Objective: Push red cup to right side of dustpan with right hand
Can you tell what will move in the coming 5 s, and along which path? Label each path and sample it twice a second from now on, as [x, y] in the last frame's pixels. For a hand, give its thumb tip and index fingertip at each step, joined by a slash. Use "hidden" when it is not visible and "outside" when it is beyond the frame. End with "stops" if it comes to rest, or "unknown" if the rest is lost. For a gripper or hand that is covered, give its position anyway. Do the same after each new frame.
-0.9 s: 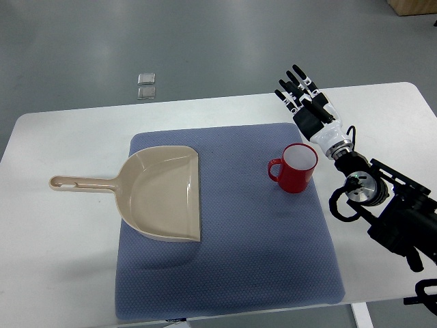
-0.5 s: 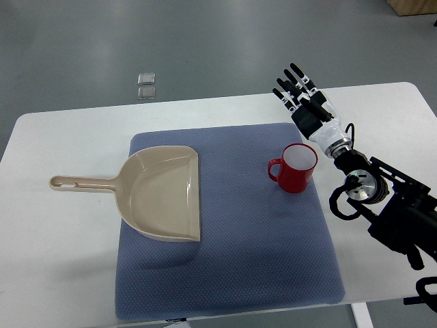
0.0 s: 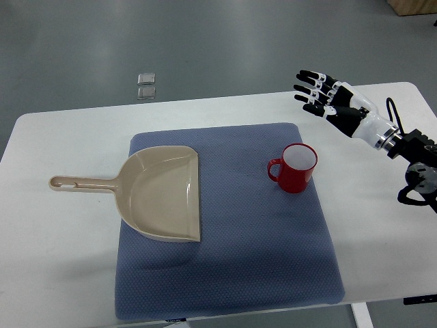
red cup: [296, 168] [296, 168] [294, 169] [292, 170] [289, 173] [289, 175] [283, 177] [277, 178] [267, 179] [253, 184] [239, 188]
right robot hand: [304, 107]/[300, 72] [316, 136]/[306, 96] [312, 155]/[299, 115] [303, 172]/[290, 133] [292, 186]/[279, 148] [282, 185]/[270, 146] [274, 187]/[263, 149] [266, 189]/[256, 151] [256, 192]/[247, 153] [242, 195]/[233, 156] [228, 200]/[219, 160]

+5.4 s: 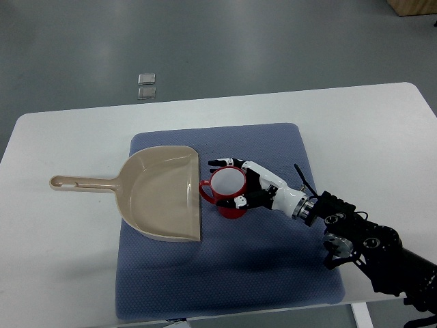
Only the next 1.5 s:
red cup: [227, 192] [219, 195] [219, 195] [223, 197]
right robot hand: [216, 203]/[208, 163] [208, 206]/[199, 165] [208, 205]/[199, 164] [208, 198]/[199, 156]

